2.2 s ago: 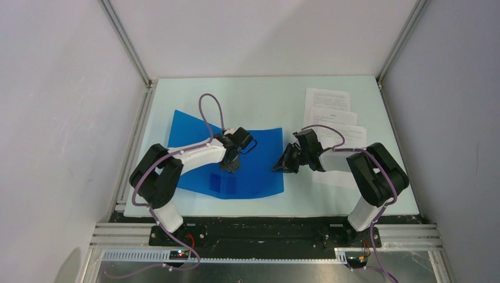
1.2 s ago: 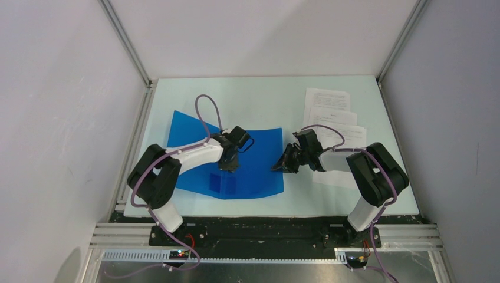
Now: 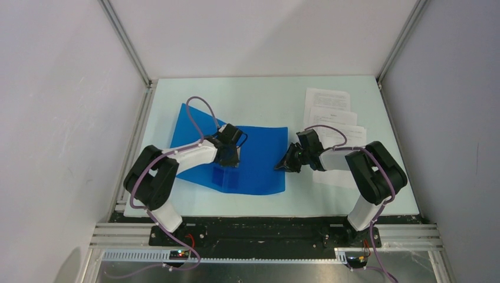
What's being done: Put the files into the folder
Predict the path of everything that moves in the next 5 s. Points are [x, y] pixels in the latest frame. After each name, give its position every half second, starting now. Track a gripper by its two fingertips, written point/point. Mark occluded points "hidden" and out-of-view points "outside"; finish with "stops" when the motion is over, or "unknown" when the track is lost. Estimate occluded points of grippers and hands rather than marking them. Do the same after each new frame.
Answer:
blue folder: [229, 154] [231, 152] [232, 151] [234, 150] [238, 152] [242, 154] [243, 156] [237, 156] [234, 154] stops
robot's left gripper: [234, 167]/[234, 167] [238, 160]/[239, 160] [240, 155]/[240, 155] [238, 162]/[239, 162] [254, 167]/[254, 167] [260, 166]/[261, 166] [230, 151]/[232, 151] [217, 169]/[229, 167] [220, 156]/[232, 153] [235, 151]/[248, 149] [235, 149]/[249, 147]
robot's right gripper: [274, 168]/[274, 168] [276, 167]/[276, 167] [276, 168]/[276, 168] [276, 171]/[276, 171] [273, 172]/[273, 172] [269, 172]/[269, 172] [279, 169]/[279, 169] [280, 163]/[288, 167] [297, 140]/[309, 146] [358, 153]/[368, 166] [360, 163]/[370, 178]

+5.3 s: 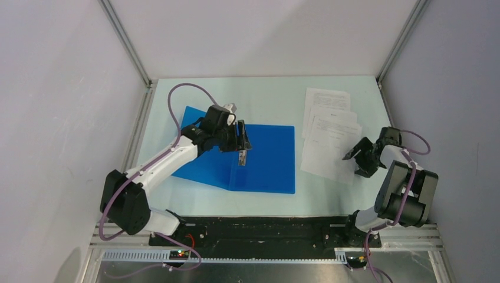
white printed sheet: [332, 149] [330, 148] [330, 148] [330, 148] [328, 148] [327, 151] [325, 152] [323, 152] [323, 153] [322, 153] [323, 149]
robot's left gripper: [237, 149]/[251, 147] [244, 144]/[257, 142] [253, 137]/[269, 135] [283, 110]/[299, 106] [296, 120]/[310, 111] [301, 124]/[315, 115] stops
robot's right gripper: [344, 159]/[356, 171] [345, 131]/[359, 142] [351, 110]/[362, 120] [355, 111]/[366, 122] [342, 107]/[351, 117] [351, 113]/[358, 126] [346, 128]/[355, 140] [340, 126]/[347, 136] [339, 131]/[342, 135] [337, 132]/[341, 138] [351, 131]/[351, 131]

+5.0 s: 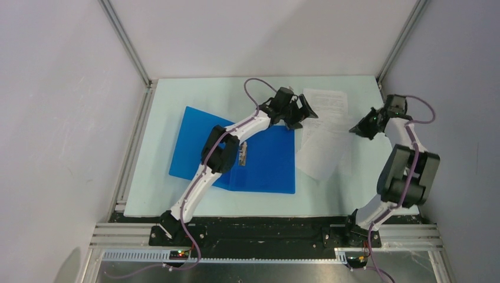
white printed sheet: [323, 149] [337, 105] [293, 116] [279, 147] [285, 153] [283, 157] [273, 157] [269, 157] [270, 153] [269, 151] [263, 152]
robot's left gripper: [304, 126]/[318, 117] [279, 97]/[295, 89] [223, 119]/[238, 109] [202, 125]/[221, 115] [197, 129]/[215, 119] [197, 132]/[216, 123] [198, 133]/[216, 124] stops
robot's right gripper: [351, 131]/[351, 131] [336, 87]/[336, 87] [289, 102]/[289, 102] [292, 129]/[292, 129] [302, 126]/[302, 126] [292, 133]/[292, 133] [288, 134]/[288, 134] [286, 138]/[286, 138] [280, 130]/[280, 130] [279, 128]/[279, 128] [275, 126]/[275, 126]

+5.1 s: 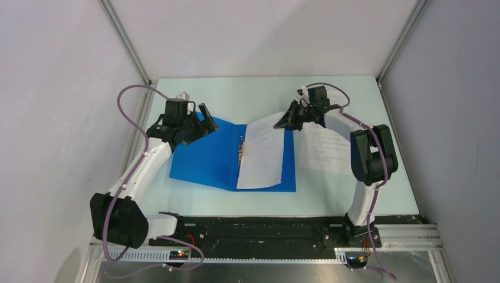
robot's left gripper: [199, 136]/[217, 127] [199, 136]/[217, 127] [199, 136]/[217, 127] [200, 136]/[218, 127] [200, 137]/[219, 127] [201, 137]/[219, 128] [221, 134]/[241, 128] [297, 126]/[317, 124] [306, 146]/[324, 141] [307, 148]/[325, 142] [309, 149]/[327, 142]
robot's right gripper: [275, 127]/[275, 127] [276, 130]/[276, 130] [276, 131]/[276, 131] [272, 131]/[279, 136] [277, 127]/[292, 136] [281, 126]/[298, 134] [317, 122]/[335, 132] [351, 145]/[364, 161] [344, 137]/[353, 153] [339, 134]/[344, 149] [337, 138]/[340, 145]

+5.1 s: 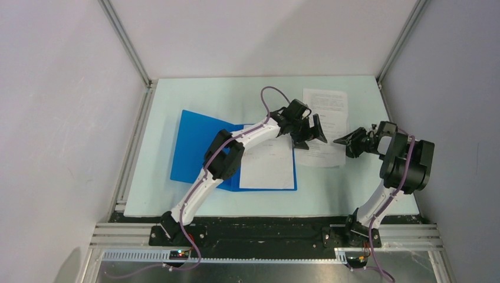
white printed sheet: [323, 138] [321, 133] [314, 118] [297, 126] [270, 149] [269, 149] [267, 155] stops
robot's left gripper: [310, 149]/[327, 142] [311, 149]/[328, 142] [299, 111]/[315, 105] [213, 130]/[227, 119] [208, 131]/[223, 123] [207, 134]/[222, 125] [207, 136]/[223, 127] stops
robot's right gripper: [335, 141]/[337, 148] [338, 145]/[338, 145] [339, 118]/[339, 118] [288, 103]/[288, 103] [284, 150]/[284, 150] [283, 147]/[283, 147] [278, 159]/[278, 159] [275, 160]/[275, 160] stops

